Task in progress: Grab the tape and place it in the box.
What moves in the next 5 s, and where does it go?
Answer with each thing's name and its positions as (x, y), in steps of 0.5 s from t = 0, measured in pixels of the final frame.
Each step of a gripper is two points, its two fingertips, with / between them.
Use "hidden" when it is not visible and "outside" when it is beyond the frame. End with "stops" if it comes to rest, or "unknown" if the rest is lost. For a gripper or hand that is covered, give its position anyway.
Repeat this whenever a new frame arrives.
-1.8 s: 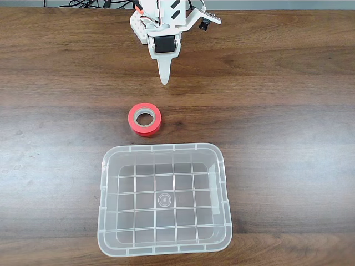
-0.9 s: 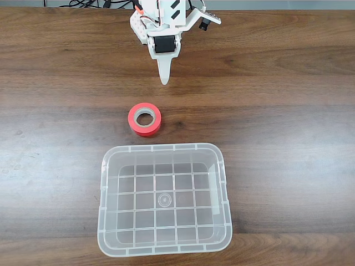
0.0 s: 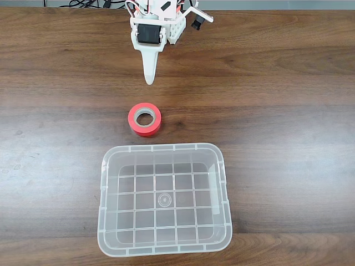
red tape roll: (145, 119) (145, 119) (145, 119) (145, 119) (145, 119) (145, 119) (146, 117) (146, 112) (152, 100) (157, 92) (163, 123)
gripper: (148, 88)/(148, 88) (134, 67)/(134, 67) (127, 88)/(127, 88) (133, 112)/(134, 109) (147, 116)/(148, 109) (147, 113)/(148, 106) (148, 114)/(148, 107) (148, 113)/(148, 111) (145, 100)/(146, 97) (158, 94)/(158, 91) (158, 97)/(158, 94)

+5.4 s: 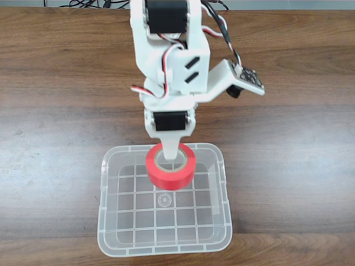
red tape roll: (171, 165) (178, 205) (176, 209) stops
gripper: (169, 160)/(169, 157) (181, 195)/(180, 190) (182, 196)/(180, 185) (180, 180)/(179, 177) (192, 127)/(192, 127) (177, 50)/(177, 50) (173, 82)/(173, 82) (169, 91)/(169, 91) (165, 92)/(165, 92) stops

